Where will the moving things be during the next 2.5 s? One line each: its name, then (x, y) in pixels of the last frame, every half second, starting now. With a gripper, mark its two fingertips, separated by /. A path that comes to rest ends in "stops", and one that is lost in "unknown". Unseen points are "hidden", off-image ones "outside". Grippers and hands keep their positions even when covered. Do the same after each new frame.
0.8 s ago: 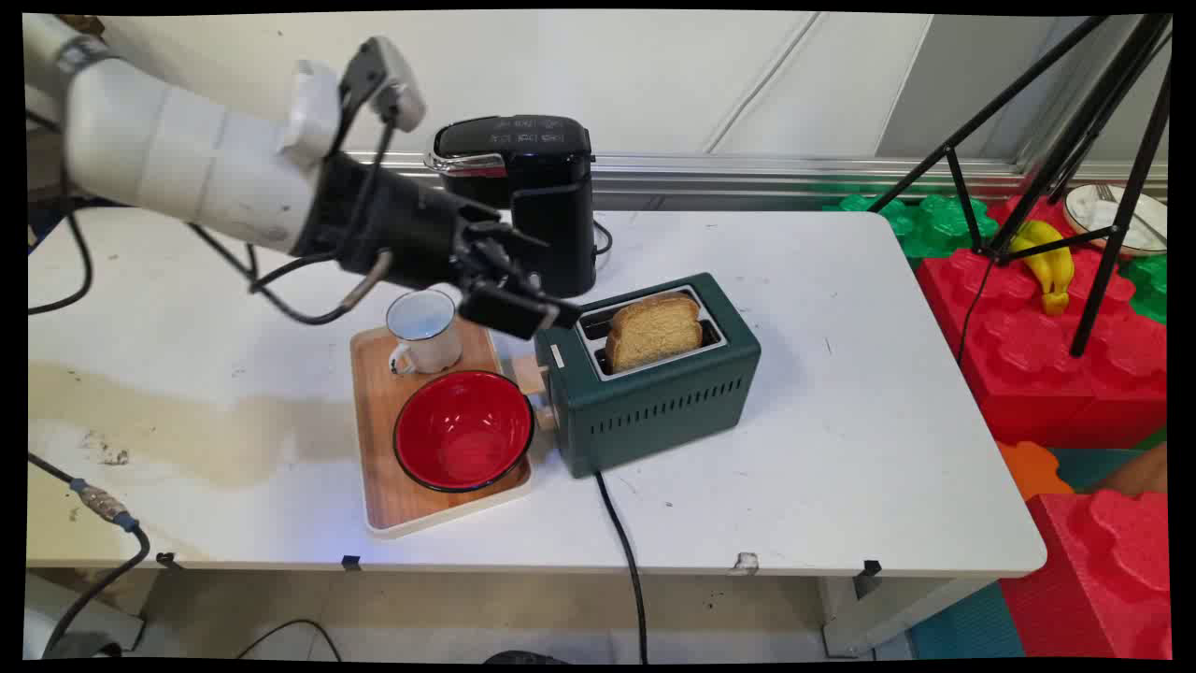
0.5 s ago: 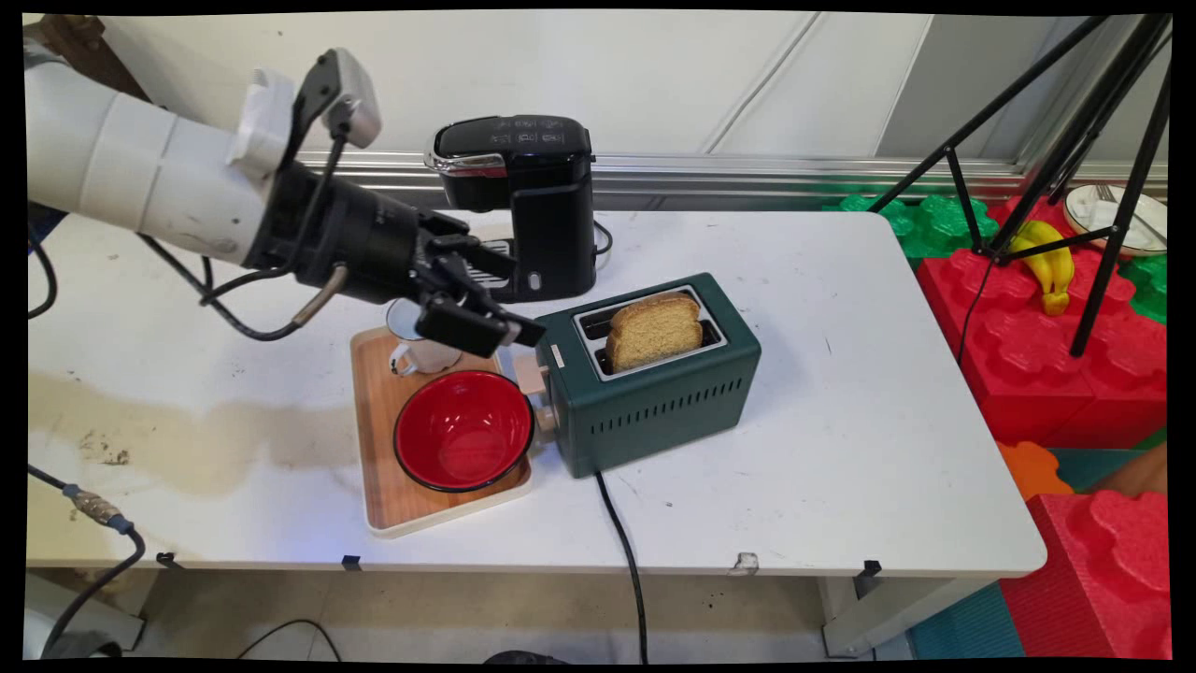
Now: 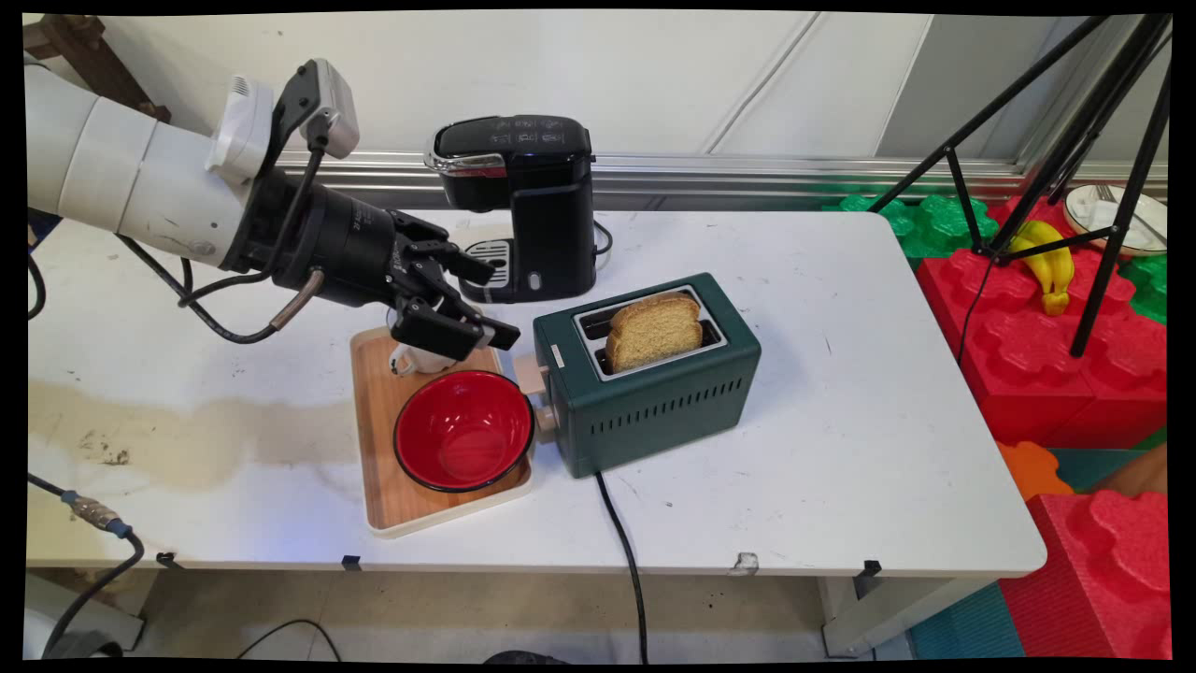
beige toaster lever: (529, 374) (529, 374) (529, 374) (529, 375) (532, 386) (535, 398)
black robot gripper: (514, 338)/(490, 273) (511, 325)/(507, 310) (519, 340)/(519, 331) (529, 355)/(529, 347) (532, 372)/(532, 365) (535, 390)/(535, 383)

